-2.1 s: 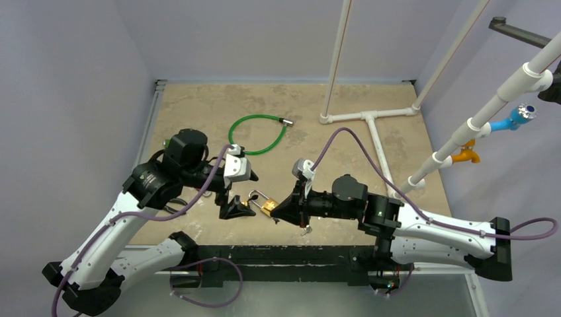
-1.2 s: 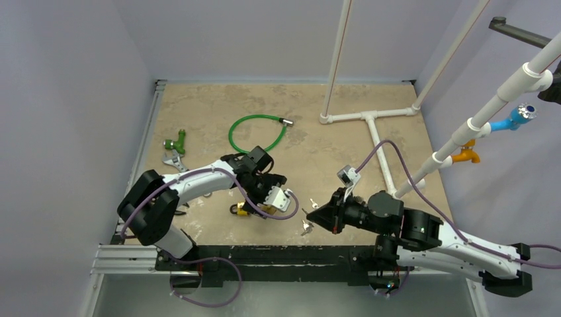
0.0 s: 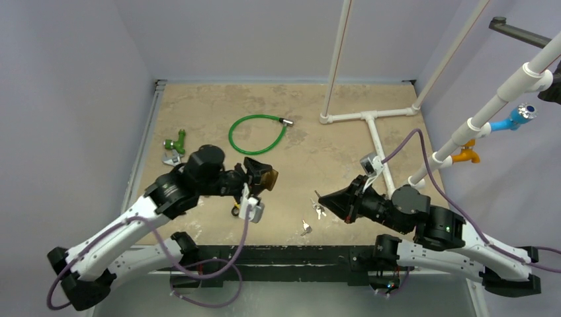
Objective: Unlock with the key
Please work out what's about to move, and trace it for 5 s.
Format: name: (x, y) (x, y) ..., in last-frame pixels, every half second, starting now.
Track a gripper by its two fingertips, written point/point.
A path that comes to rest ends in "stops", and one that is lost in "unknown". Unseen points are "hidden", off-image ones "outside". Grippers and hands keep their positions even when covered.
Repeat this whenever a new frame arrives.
brass padlock: (266, 178) (252, 175) (247, 173) (243, 180) (234, 203) (225, 225) (227, 234) (248, 217) (250, 226) stops
small silver key on a ring: (319, 196) (299, 199) (285, 201) (280, 201) hidden hidden hidden hidden hidden hidden hidden
robot's left gripper: (271, 169)/(266, 185) (258, 172)/(256, 185) (252, 173)/(251, 184) (255, 173)/(252, 177) (238, 173)/(235, 176) (223, 210)/(216, 229) (241, 219)/(234, 236) (260, 211)/(254, 221) (261, 222)/(255, 233) stops
robot's right gripper: (318, 198)/(319, 198) (294, 201)/(295, 200) (286, 199)/(286, 199) (278, 197)/(278, 196) (279, 196)/(279, 195) (267, 192)/(268, 191) (268, 206)/(268, 205) (286, 212)/(286, 211) (283, 224)/(283, 223) (280, 219)/(280, 218) (277, 222)/(277, 221)

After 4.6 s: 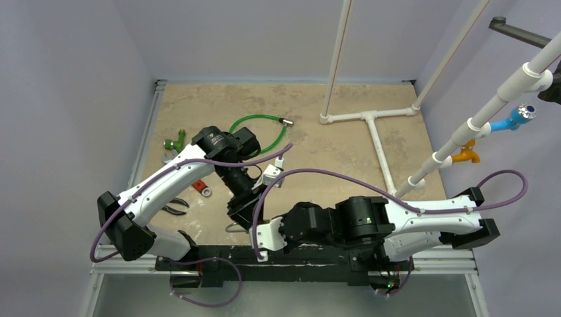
brass padlock: (249, 226) (248, 226) (248, 226) (247, 226) (244, 224) (240, 222) (239, 221) (241, 216) (236, 200) (225, 169) (223, 161)
small silver key on a ring: hidden hidden hidden hidden hidden hidden hidden hidden (255, 198) (241, 170) hidden
robot's left gripper: (261, 222)/(255, 233) (261, 222)/(254, 233) (261, 222)/(254, 233) (260, 222)/(254, 233) (258, 220)/(252, 232) (252, 216)/(250, 227) (251, 216)/(249, 226) (253, 209)/(251, 220) (244, 195)/(243, 210) (224, 161)/(226, 181) (225, 151)/(228, 171)
robot's right gripper: (279, 220)/(279, 219) (277, 222)/(277, 221) (275, 223)/(275, 222) (273, 224)/(273, 223) (271, 223)/(271, 222) (264, 219)/(264, 218) (261, 221)/(261, 220) (260, 231)/(258, 209) (279, 214)/(289, 188) (266, 164)/(267, 164) (257, 158)/(258, 158)

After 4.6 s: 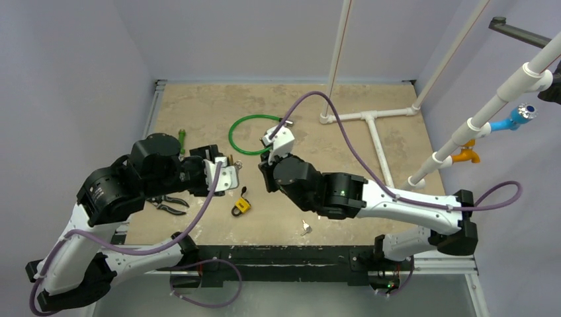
brass padlock: (223, 162) (223, 160) (223, 159) (226, 160) (228, 161) (230, 162) (229, 161) (248, 175) (249, 189) (248, 191) (245, 194)
small silver key on a ring: (238, 164) hidden hidden hidden hidden hidden hidden hidden hidden hidden (262, 194)
robot's left gripper: (223, 156)/(226, 176) (225, 151)/(228, 171) (225, 153)/(228, 173) (226, 152)/(229, 172) (232, 165)/(227, 182) (240, 160)/(234, 176) (241, 159)/(235, 175) (240, 151)/(237, 188) (246, 166)/(244, 201) (252, 190)/(249, 208) (247, 197)/(247, 202)
robot's right gripper: (260, 164)/(260, 164) (256, 157)/(257, 156) (240, 158)/(241, 158) (250, 160)/(261, 156) (268, 169)/(282, 157) (244, 178)/(253, 167) (234, 169)/(235, 167) (250, 183)/(252, 180) (251, 197)/(252, 194) (251, 195)/(252, 191) (245, 201)/(251, 182)

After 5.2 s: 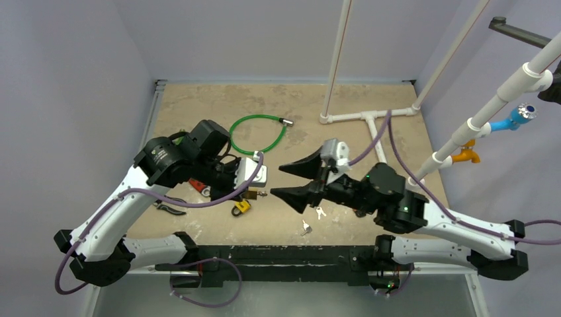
small silver key on a ring: (262, 194) (260, 190) (259, 189) (259, 188) (261, 195) (260, 192) (259, 187) (253, 191) (249, 194) (252, 194) (255, 194)
robot's right gripper: (269, 189)/(277, 168) (261, 199)/(270, 180) (254, 194)/(266, 175) (263, 183)/(279, 168) (280, 177)/(298, 167) (271, 174)/(275, 171) (260, 176)/(262, 175) (251, 180)/(252, 179) (255, 183)/(269, 173) (268, 186)/(275, 173) (259, 200)/(262, 186)

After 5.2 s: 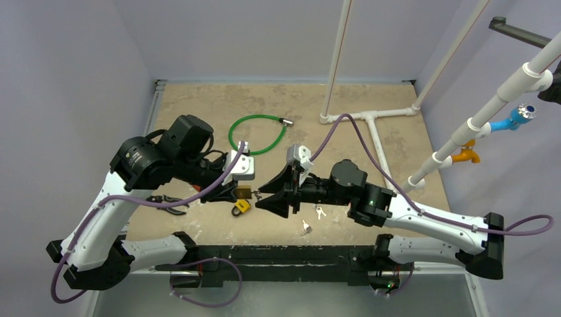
robot's left gripper: (237, 194)/(237, 199) (236, 195)/(236, 200) (233, 193)/(233, 198) (234, 191)/(234, 196) (231, 191)/(231, 197) (229, 190)/(228, 196) (232, 182)/(231, 187) (239, 180)/(238, 186) stops
robot's right gripper: (256, 203)/(258, 190) (255, 191)/(256, 185) (250, 191)/(250, 190) (253, 189)/(253, 188) (250, 192)/(250, 191) (246, 195)/(246, 194) (249, 193)/(249, 189) (263, 181)/(268, 167) (260, 198)/(262, 182) (254, 198)/(255, 190) (253, 188)/(253, 187)

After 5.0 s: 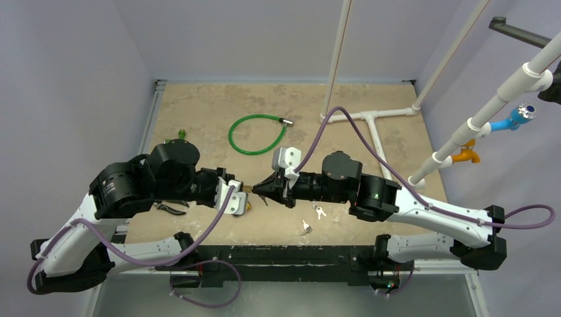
brass padlock: (239, 187) (237, 187) (237, 187) (234, 189) (237, 189) (242, 186) (247, 185) (248, 186) (249, 183) (253, 186) (256, 189)
robot's left gripper: (238, 183)/(238, 189) (235, 181)/(234, 186) (236, 181)/(235, 187) (235, 183)/(234, 188) (240, 180)/(238, 184) (243, 180)/(242, 185) (246, 183)/(245, 189) (250, 190)/(249, 196) (249, 186)/(248, 193) (232, 175)/(228, 206) (230, 178)/(230, 210)
robot's right gripper: (253, 188)/(253, 187) (250, 187)/(251, 186) (252, 190)/(252, 189) (249, 195)/(249, 194) (251, 195)/(250, 195) (265, 179)/(270, 159) (271, 190)/(274, 161) (251, 194)/(252, 180) (253, 186)/(254, 182) (260, 188)/(261, 184) (262, 192)/(263, 188)

